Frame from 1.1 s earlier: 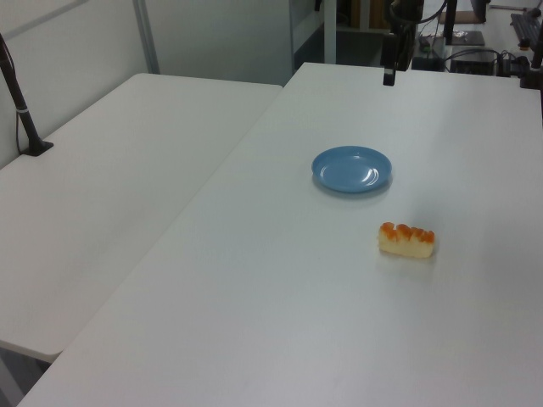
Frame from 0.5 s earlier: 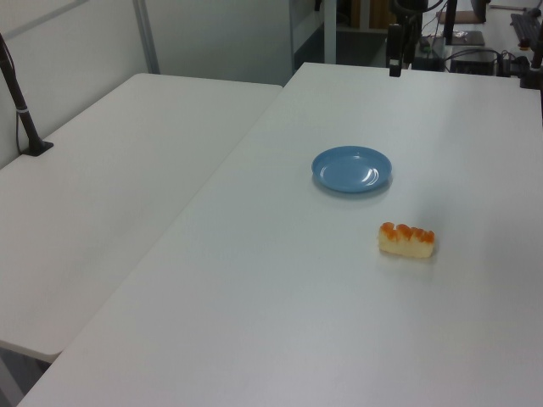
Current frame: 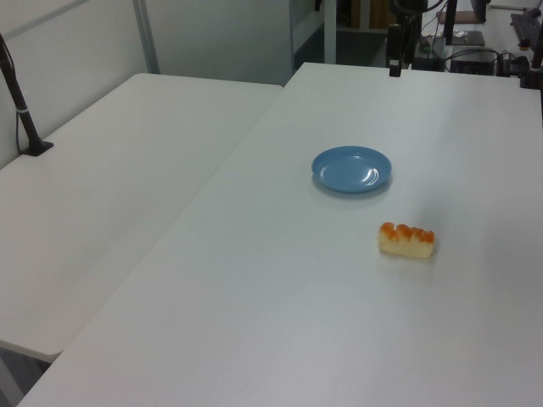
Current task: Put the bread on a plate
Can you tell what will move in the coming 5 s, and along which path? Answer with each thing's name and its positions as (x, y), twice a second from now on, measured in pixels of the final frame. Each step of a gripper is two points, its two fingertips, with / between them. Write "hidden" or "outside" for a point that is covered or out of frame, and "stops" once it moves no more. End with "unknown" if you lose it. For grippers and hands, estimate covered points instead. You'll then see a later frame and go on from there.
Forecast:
bread with orange crust: (406, 241) (406, 241) (406, 241) (406, 241) (406, 241) (406, 240) (393, 218) (367, 167) (353, 154) (346, 167) (344, 167)
gripper: (408, 64)/(395, 77) (405, 82)/(397, 96) (403, 127)/(399, 144) (409, 179)/(408, 202) (404, 220)/(403, 248) (404, 225)/(402, 252) (392, 231)/(392, 239) (364, 145)/(363, 152) (351, 154)/(348, 162) (349, 140)/(340, 160) (384, 70)/(373, 88)

